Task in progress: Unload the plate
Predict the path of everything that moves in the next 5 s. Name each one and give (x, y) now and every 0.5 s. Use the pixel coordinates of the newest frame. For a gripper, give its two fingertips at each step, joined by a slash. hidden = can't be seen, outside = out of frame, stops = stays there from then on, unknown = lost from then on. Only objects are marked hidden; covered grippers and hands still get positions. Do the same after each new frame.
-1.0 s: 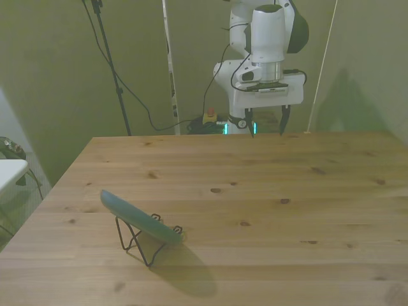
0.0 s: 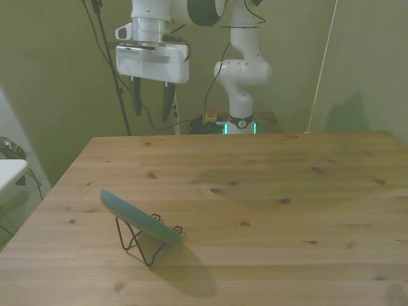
teal plate: (142, 217) (142, 217) (142, 217) (142, 217) (142, 217) (142, 217) (142, 217) (142, 217) (139, 220) (138, 225) (142, 197)
black wire plate stand: (147, 237) (147, 237) (147, 237) (147, 237) (147, 237) (147, 237) (147, 237) (147, 237) (145, 240) (149, 244) (155, 243)
robot gripper: (138, 116)/(164, 122) (123, 120)/(151, 126) (100, 129)/(125, 138) (84, 155)/(113, 164) (79, 181)/(122, 187) (74, 193)/(122, 197) (70, 198)/(121, 200) (77, 202)/(118, 201) (88, 205)/(110, 204) (98, 206)/(102, 204) (93, 178)/(98, 175)

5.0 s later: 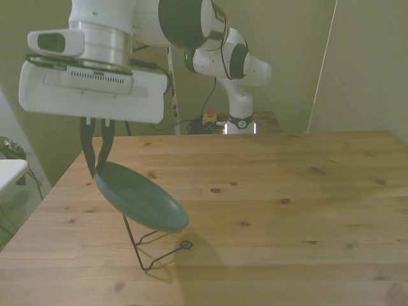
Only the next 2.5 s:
teal plate: (142, 197) (215, 163) (261, 187) (260, 229) (263, 236) (261, 237)
robot gripper: (93, 178)/(98, 175) (165, 150)/(170, 149) (218, 186)/(222, 184) (219, 236)/(222, 233) (219, 243)/(224, 241) (212, 218)/(231, 214)

